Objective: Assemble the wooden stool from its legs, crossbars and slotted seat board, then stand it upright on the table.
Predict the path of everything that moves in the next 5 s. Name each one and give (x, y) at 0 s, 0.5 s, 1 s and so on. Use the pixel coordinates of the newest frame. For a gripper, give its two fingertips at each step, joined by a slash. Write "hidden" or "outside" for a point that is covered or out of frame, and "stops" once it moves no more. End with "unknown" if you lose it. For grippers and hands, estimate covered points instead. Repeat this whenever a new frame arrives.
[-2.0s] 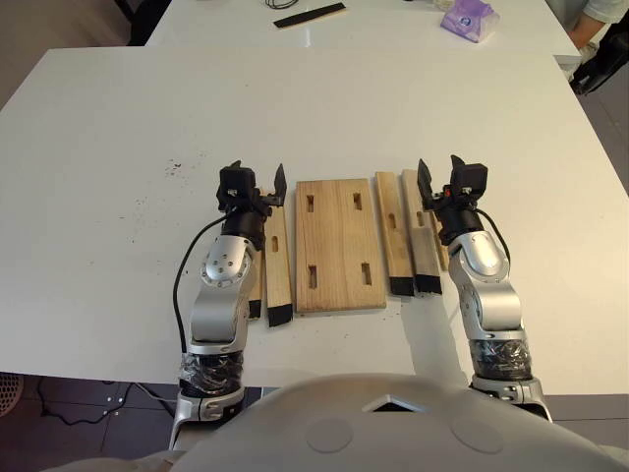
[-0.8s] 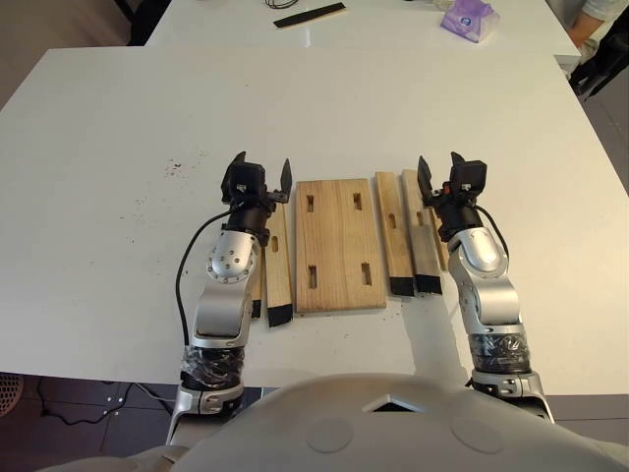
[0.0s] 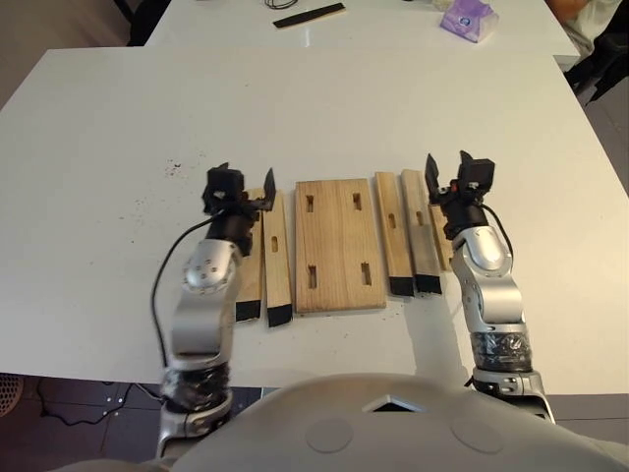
short wooden crossbar: hidden (227, 259) (227, 259) (228, 258) (214, 249) (224, 171) (312, 62) (433, 74) (432, 147) (411, 180) (413, 187)
left gripper: (227, 162)/(271, 167) (198, 240)/(240, 244) (193, 253)/(233, 257) (204, 259)/(241, 266) (199, 253)/(224, 256) (210, 188)/(231, 192) (282, 96)/(307, 109) (386, 113)/(407, 136) (386, 177)/(401, 205) (377, 204)/(392, 229) (380, 204)/(394, 230)
right gripper: (429, 153)/(462, 150) (463, 167)/(497, 168) (466, 172)/(500, 174) (457, 182)/(490, 184) (458, 179)/(491, 180) (452, 150)/(485, 144) (436, 124)/(456, 101) (417, 165)/(411, 123) (404, 203)/(392, 155) (414, 211)/(397, 163) (398, 211)/(390, 180)

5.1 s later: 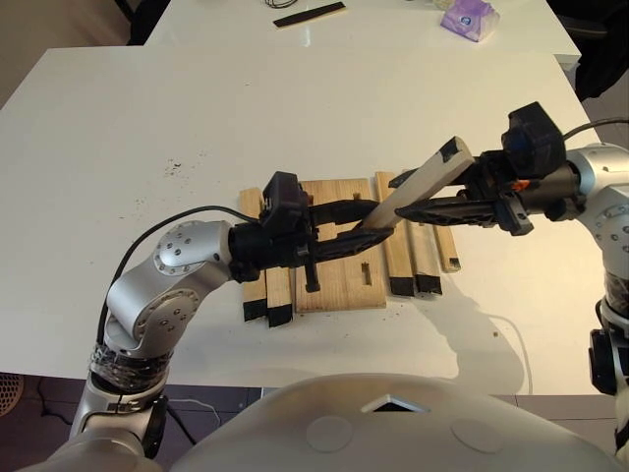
short wooden crossbar: (414, 188) (407, 185) (441, 170) (446, 198) (440, 203) (428, 201) (424, 206) (432, 205) stops
left gripper: (380, 204)/(394, 230) (381, 190)/(394, 216) (336, 187)/(353, 211) (333, 194)/(351, 216) (338, 199)/(357, 221) (340, 202)/(359, 224) (340, 202)/(358, 223) (340, 202)/(358, 224) (339, 203)/(357, 225) (338, 204)/(355, 227) (335, 206)/(352, 228)
right gripper: (395, 211)/(388, 184) (390, 206)/(388, 180) (428, 183)/(429, 162) (435, 210)/(435, 192) (433, 215)/(430, 198) (421, 214)/(416, 198) (408, 238)/(407, 214) (452, 157)/(446, 125) (439, 165)/(434, 129) (427, 173)/(421, 132) (423, 190)/(424, 153)

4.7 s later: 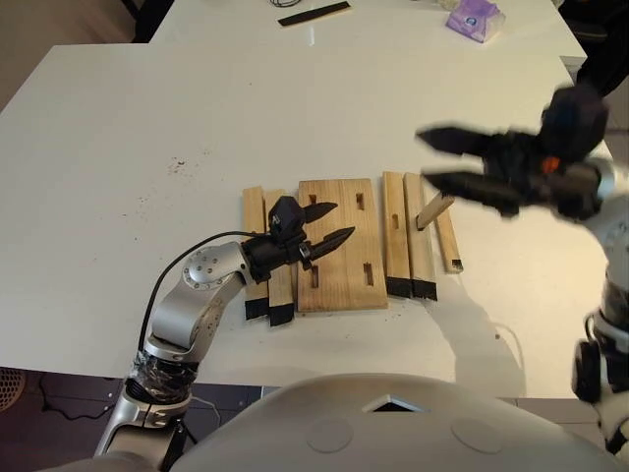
pale wooden leg with black tip: (419, 236) (420, 230) (421, 223) (422, 218) (415, 218) (406, 170) (373, 142) (332, 150) (320, 164) (308, 177) (270, 246)
short wooden crossbar: (436, 206) (436, 199) (435, 192) (433, 186) (422, 190) (437, 135) (465, 91) (476, 90) (440, 121) (404, 152) (348, 242)
left gripper: (338, 205)/(355, 227) (333, 207)/(351, 229) (328, 210)/(346, 231) (325, 212)/(344, 232) (327, 212)/(346, 233) (324, 191)/(347, 214) (343, 171)/(371, 201) (368, 163)/(399, 201) (351, 163)/(372, 197) (334, 162)/(345, 194) (297, 234)/(304, 266)
right gripper: (422, 176)/(416, 134) (423, 200)/(429, 166) (425, 223)/(442, 198) (424, 241)/(451, 223) (418, 243)/(442, 230) (414, 208)/(441, 197) (420, 205)/(436, 183) (431, 234)/(429, 198) (432, 230)/(433, 200) (432, 226)/(436, 203) (445, 223)/(454, 204)

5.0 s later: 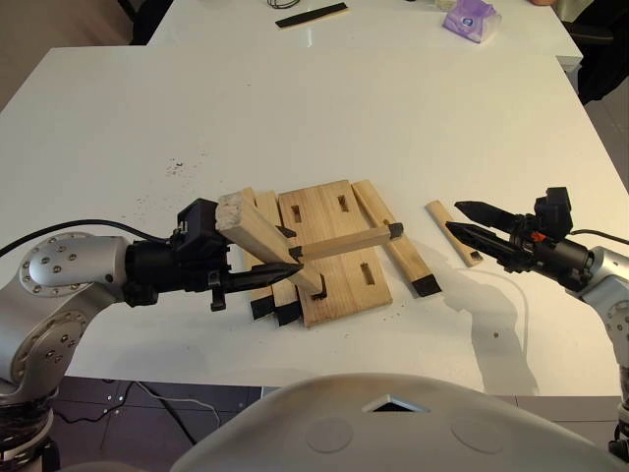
slotted wooden seat board: (333, 253) (337, 246) (340, 238) (344, 231) (344, 227) (343, 223) stops
wooden leg with black tip: (254, 254) (253, 254) (252, 254) (251, 254) (249, 254) (248, 255) (242, 255) (228, 246) (220, 89) (362, 67) (422, 113)
pale wooden leg with black tip: (270, 246) (276, 245) (281, 244) (287, 243) (286, 235) (285, 227) stops
short wooden crossbar: (348, 242) (350, 243) (353, 244) (355, 245) (354, 237) (352, 229) stops
left gripper: (297, 234)/(304, 266) (302, 233)/(308, 265) (308, 231)/(312, 264) (313, 230)/(316, 263) (278, 233)/(291, 261) (242, 237)/(266, 260) (219, 256)/(247, 276) (207, 258)/(230, 271) (204, 122)/(231, 135) (300, 118)/(327, 165) (331, 158)/(352, 214)
right gripper: (445, 223)/(454, 204) (438, 228)/(447, 208) (431, 232)/(440, 212) (425, 237)/(433, 216) (424, 241)/(435, 222) (424, 245)/(438, 227) (423, 249)/(438, 231) (431, 242)/(446, 224) (481, 171)/(493, 153) (461, 181)/(442, 114) (414, 190)/(387, 109)

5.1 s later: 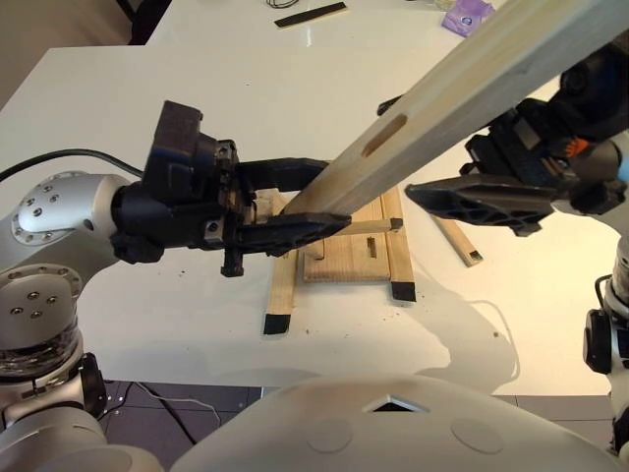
wooden leg with black tip: (428, 123) (431, 134) (442, 145) (465, 157) (453, 206) (440, 217) (431, 220) (430, 219) (419, 215) (413, 210) (409, 211)
pale wooden leg with black tip: (285, 224) (285, 224) (285, 224) (285, 224) (284, 224) (282, 224) (279, 223) (274, 223) (275, 229) (274, 232) (278, 235)
left gripper: (332, 165)/(352, 221) (332, 173)/(352, 227) (313, 169)/(335, 216) (265, 145)/(293, 180) (250, 206)/(268, 243) (256, 239)/(268, 278) (258, 248)/(267, 287) (259, 248)/(268, 288) (264, 246)/(274, 285) (267, 244)/(276, 283) (279, 233)/(289, 271)
right gripper: (405, 190)/(377, 109) (388, 186)/(371, 123) (392, 184)/(383, 136) (425, 183)/(425, 147) (421, 227)/(425, 196) (408, 239)/(411, 207) (400, 242)/(402, 210) (400, 240)/(400, 210) (392, 239)/(388, 210) (389, 235)/(382, 207) (386, 237)/(378, 208)

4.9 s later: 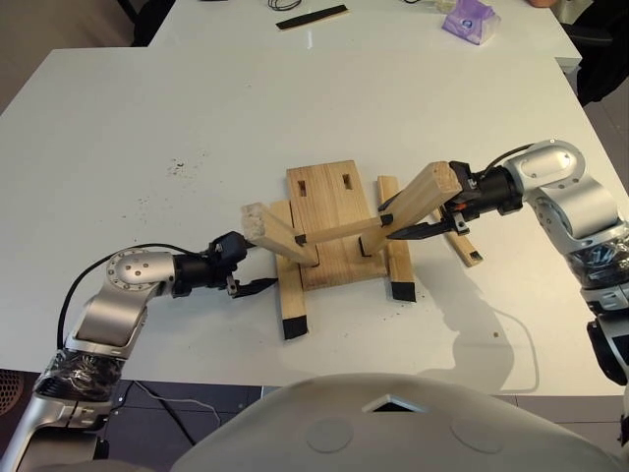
slotted wooden seat board: (333, 224) (331, 225) (329, 226) (327, 226) (325, 227) (323, 227) (322, 228) (321, 228) (335, 228) (346, 229) (349, 224)
wooden leg with black tip: (409, 211) (407, 211) (405, 211) (403, 211) (402, 212) (401, 212) (400, 212) (399, 214) (413, 222) (422, 224) (422, 215)
pale wooden leg with black tip: (278, 235) (276, 236) (274, 237) (271, 239) (271, 242) (270, 244) (270, 245) (267, 245) (279, 242) (289, 241) (293, 233)
short wooden crossbar: (344, 230) (342, 231) (339, 231) (337, 232) (337, 234) (337, 235) (336, 235) (333, 236) (346, 238) (355, 239) (358, 230)
left gripper: (267, 241)/(278, 279) (326, 201)/(331, 239) (375, 174)/(375, 212) (388, 201)/(382, 240) (390, 218)/(383, 257) (395, 200)/(388, 236) (394, 204)/(388, 241) (338, 116)/(343, 157) (276, 157)/(288, 197) (273, 221)/(282, 264) (289, 219)/(300, 255)
right gripper: (386, 237)/(378, 208) (384, 237)/(376, 208) (382, 237)/(374, 208) (380, 236)/(373, 208) (379, 237)/(372, 209) (378, 238)/(371, 209) (377, 238)/(370, 209) (375, 239)/(367, 211) (387, 247)/(381, 218) (397, 249)/(391, 220) (398, 240)/(392, 213)

